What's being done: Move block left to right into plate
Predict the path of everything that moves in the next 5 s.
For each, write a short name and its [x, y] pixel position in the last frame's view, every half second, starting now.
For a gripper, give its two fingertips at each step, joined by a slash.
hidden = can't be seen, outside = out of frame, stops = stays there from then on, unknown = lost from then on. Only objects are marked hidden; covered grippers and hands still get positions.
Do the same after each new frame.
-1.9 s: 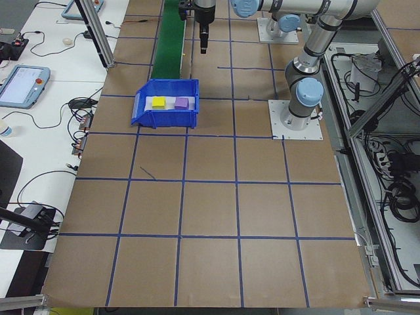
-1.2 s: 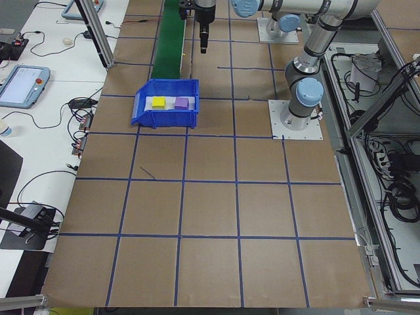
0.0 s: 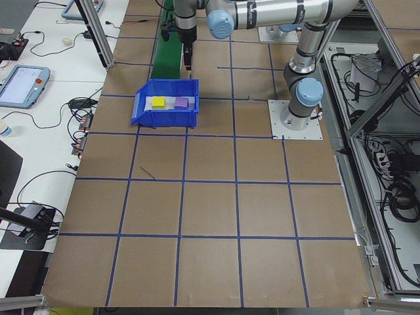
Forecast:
purple block: [182, 103] [182, 103] [182, 103] [182, 103] [182, 103] [182, 103] [180, 101] [175, 88] [171, 79] [168, 71] [165, 63]
robot's left gripper: [189, 69]/[190, 56] [177, 92]/[179, 78] [179, 102]/[181, 89] [177, 106]/[178, 93] [178, 110]/[179, 97] [181, 109]/[181, 104] [179, 105]/[179, 102] [174, 92]/[174, 89] [168, 74]/[168, 71] [167, 63]/[167, 60] [164, 66]/[164, 62]

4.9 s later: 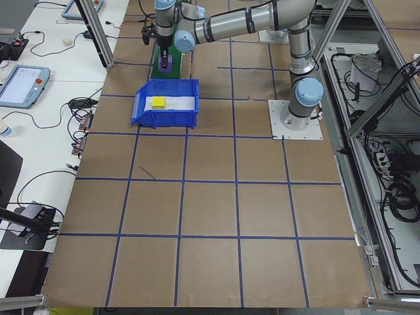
robot's left gripper: [164, 65]/[164, 62] [166, 67]/[166, 63] [166, 68]/[166, 62] [168, 69]/[168, 62] [167, 69]/[167, 61] [166, 71]/[166, 58] [165, 67]/[165, 54] [163, 65]/[165, 52] [160, 71]/[162, 58] [155, 93]/[157, 79] [158, 106]/[159, 93]
robot's right gripper: outside outside outside outside outside outside outside outside [205, 1]/outside [188, 10]/[187, 4] [179, 16]/[181, 11]

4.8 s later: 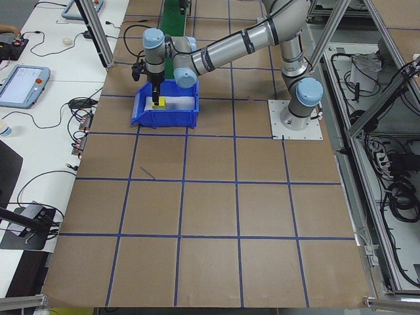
purple block: hidden hidden [169, 41] [169, 38] [170, 35] [171, 31] hidden hidden hidden hidden hidden
yellow block: [158, 102] [158, 102] [158, 102] [157, 102] [157, 93] [158, 80] [161, 71] [164, 64] stops
robot's left gripper: [156, 103]/[158, 90] [158, 105]/[159, 92] [158, 108]/[159, 95] [159, 107]/[159, 102] [156, 99]/[157, 94] [160, 78]/[160, 73] [164, 65]/[164, 60] [165, 67]/[164, 63] [165, 72]/[164, 62] [166, 72]/[166, 59] [164, 67]/[165, 55]
robot's right gripper: [183, 14]/[184, 9] [173, 18]/[176, 13] [171, 23]/[174, 19] [172, 26]/[176, 22] [172, 26]/[176, 22] [172, 28]/[175, 24] [174, 31]/[175, 29] [175, 26]/[176, 23] [182, 4]/[181, 1] outside outside

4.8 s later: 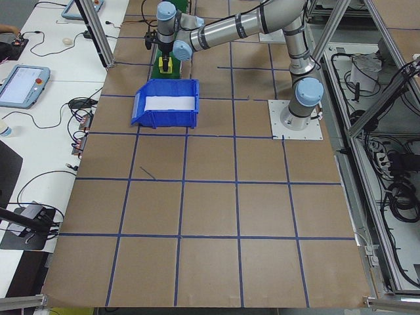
yellow block: [165, 65] [166, 61] [167, 57] [167, 53] [168, 49] [169, 45] [169, 42] [170, 39] [170, 37] [170, 33] [171, 29]
robot's left gripper: [165, 70]/[165, 57] [164, 66]/[165, 53] [165, 64]/[166, 51] [166, 60]/[166, 47] [166, 56]/[166, 42] [167, 58]/[167, 45] [167, 59]/[167, 45] [167, 58]/[166, 44] [170, 58]/[169, 44] [178, 63]/[177, 49] [191, 59]/[190, 45]
robot's right gripper: outside outside outside outside outside outside outside [183, 2]/outside [174, 13]/[177, 8] [172, 15]/[175, 10] [170, 17]/[173, 13]

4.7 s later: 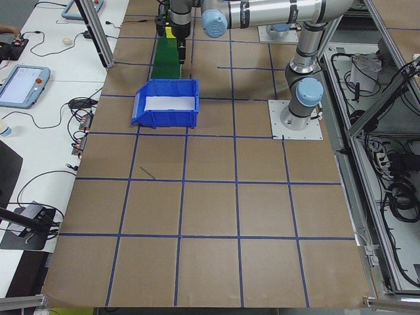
yellow block: [171, 31] [172, 27] [172, 23] [173, 20] [174, 16] hidden hidden hidden hidden hidden hidden
robot's left gripper: [183, 63]/[182, 49] [195, 57]/[193, 44] [198, 56]/[197, 43] stops
robot's right gripper: [172, 16]/[174, 11] [170, 18]/[173, 13] [170, 19]/[173, 15] [172, 21]/[173, 20] [176, 18]/[176, 16] outside outside outside outside outside outside

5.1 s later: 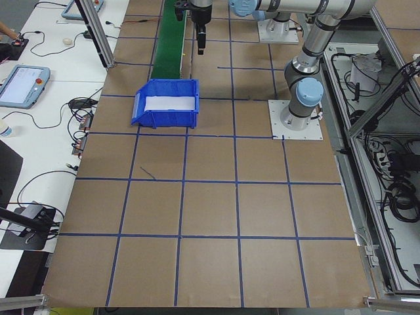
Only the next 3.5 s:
robot's right gripper: outside outside outside [206, 2]/outside [204, 1]/outside outside [208, 0]/outside [210, 2]/outside

